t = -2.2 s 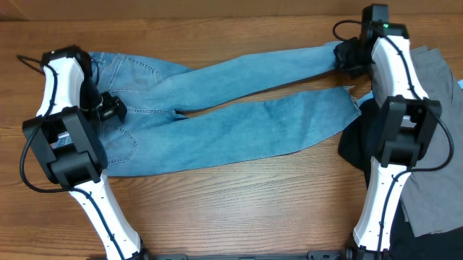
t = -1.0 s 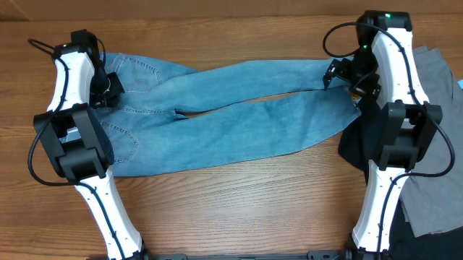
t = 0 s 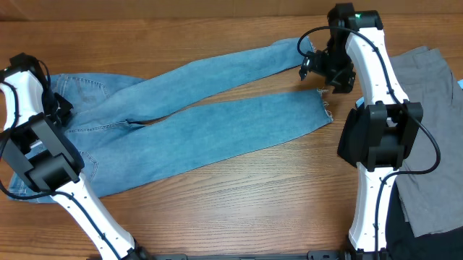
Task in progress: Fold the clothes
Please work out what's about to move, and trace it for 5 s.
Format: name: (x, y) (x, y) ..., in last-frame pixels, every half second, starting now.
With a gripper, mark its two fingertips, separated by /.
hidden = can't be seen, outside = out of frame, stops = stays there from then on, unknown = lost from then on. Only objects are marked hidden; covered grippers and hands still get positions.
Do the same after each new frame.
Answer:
blue denim jeans: (158, 128) (158, 128) (158, 128) (158, 128) (158, 128) (158, 128) (159, 128) (163, 128) (169, 128) (176, 128) (167, 129)
robot's left gripper: (57, 133)/(64, 127) (53, 119)/(79, 97) (77, 114)/(103, 92) (80, 115)/(107, 94) (82, 115)/(109, 94) (85, 114)/(112, 93) (85, 114)/(112, 93) (87, 109)/(113, 88) (108, 78)/(125, 64) (118, 90)/(125, 86) (93, 97)/(102, 91)
robot's right gripper: (302, 77)/(333, 89) (308, 42)/(309, 43) (302, 51)/(302, 51) (306, 67)/(306, 67) (310, 66)/(310, 66) (297, 47)/(297, 47) (297, 61)/(297, 61) (325, 91)/(325, 91) (337, 105)/(341, 106) (325, 94)/(356, 103) (312, 66)/(341, 77)

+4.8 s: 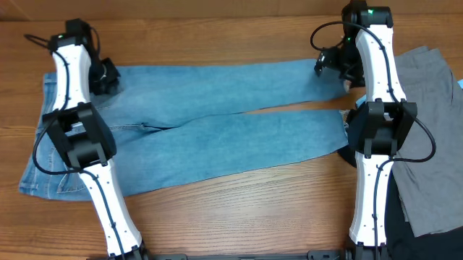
blue denim jeans: (173, 129) (159, 130) (158, 131) (158, 131) (159, 134) stops
robot's left gripper: (107, 93)/(115, 88) (77, 104)/(93, 92) (75, 106)/(100, 86) (76, 106)/(100, 87) (81, 106)/(105, 87) (103, 93)/(131, 77) (127, 95)/(156, 82) (138, 95)/(167, 83) stops
robot's right gripper: (319, 76)/(349, 86) (300, 45)/(325, 54) (288, 56)/(293, 58) (307, 77)/(307, 77) (340, 88)/(340, 88) (314, 43)/(340, 53) (305, 54)/(325, 62) (306, 62)/(318, 67) (311, 65)/(311, 65) (318, 61)/(318, 61) (313, 57)/(341, 68)

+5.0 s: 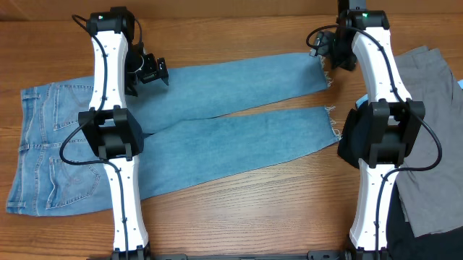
robot's left gripper: (138, 94)/(168, 83) (138, 95)/(167, 83) (137, 93)/(162, 83) (97, 62)/(134, 47) (76, 117)/(118, 96) (58, 189)/(86, 151) (82, 216)/(95, 180) (69, 218)/(75, 183) (67, 222)/(69, 187) (71, 222)/(74, 189) (73, 222)/(74, 189)
robot's right gripper: (314, 56)/(339, 65) (307, 60)/(330, 69) (318, 78)/(318, 78) (337, 71)/(340, 72) (341, 73)/(357, 80) (335, 78)/(374, 95) (318, 93)/(352, 109) (308, 111)/(340, 127) (306, 111)/(336, 128) (314, 113)/(340, 134) (321, 122)/(343, 143)

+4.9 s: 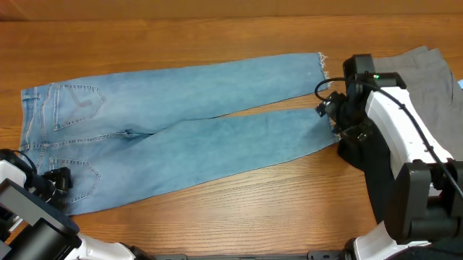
blue denim jeans: (163, 134) (163, 134) (163, 134) (164, 134) (165, 135) (164, 133) (161, 121) (163, 113) (166, 117) (168, 118) (166, 113)
robot's left gripper: (72, 222)/(74, 189) (73, 221)/(75, 189) (73, 221)/(75, 189) (76, 196)/(76, 195) (89, 208)/(89, 207) (85, 205)/(85, 204) (74, 178)/(74, 178) (80, 178)/(81, 178) (62, 184)/(62, 184) (57, 181)/(57, 181) (51, 161)/(51, 161)
robot's right gripper: (322, 117)/(345, 139) (317, 135)/(336, 155) (319, 139)/(332, 154) (324, 145)/(326, 147) (332, 143)/(332, 143) (338, 120)/(338, 120) (335, 65)/(336, 65) (334, 67)/(334, 67) (338, 73)/(338, 74) (345, 61)/(345, 61) (327, 48)/(327, 48)

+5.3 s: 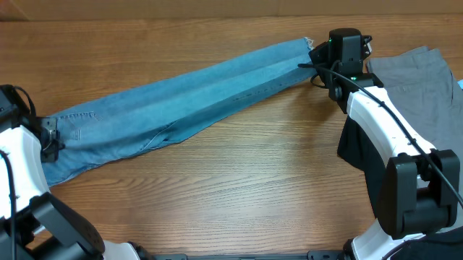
robot's left gripper: (50, 145)/(50, 145) (62, 129)/(63, 126) (64, 132)/(68, 110) (54, 129)/(65, 102) (74, 134)/(89, 112) (83, 125)/(96, 106) (82, 110)/(96, 91) (141, 90)/(147, 86) (179, 99)/(183, 97) (180, 109)/(180, 109) (183, 104)/(184, 103)
robot's right gripper: (321, 53)/(321, 53) (326, 53)/(326, 54) (326, 59)/(329, 65) (316, 32)/(336, 56) (303, 46)/(324, 62) (300, 57)/(325, 76) (299, 59)/(325, 75) (297, 62)/(308, 68) (289, 68)/(315, 84) (292, 70)/(319, 86) (291, 78)/(317, 93)

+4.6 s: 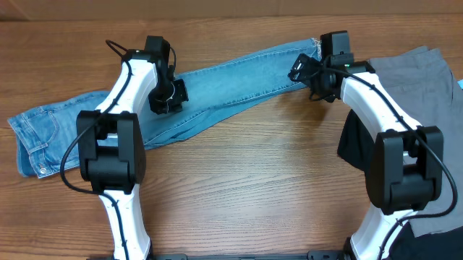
blue denim jeans: (161, 108) (161, 108) (161, 108) (163, 118) (165, 125) (165, 125) (165, 125) (165, 125) (166, 126) stops
robot's left gripper: (181, 109)/(181, 109) (183, 105)/(184, 105) (190, 118)/(191, 117) (190, 127)/(190, 127) (180, 130)/(192, 128) (198, 126)/(202, 125) (194, 141)/(198, 140) (180, 152)/(180, 152) (148, 176)/(148, 176) (137, 140)/(164, 129) (143, 158)/(148, 157)
robot's right gripper: (292, 73)/(318, 88) (291, 78)/(317, 93) (291, 78)/(317, 93) (292, 80)/(316, 93) (302, 93)/(307, 96) (300, 100)/(304, 102) (299, 109)/(300, 110) (305, 112)/(305, 112) (335, 113)/(335, 113) (315, 82)/(337, 92) (314, 102)/(320, 104)

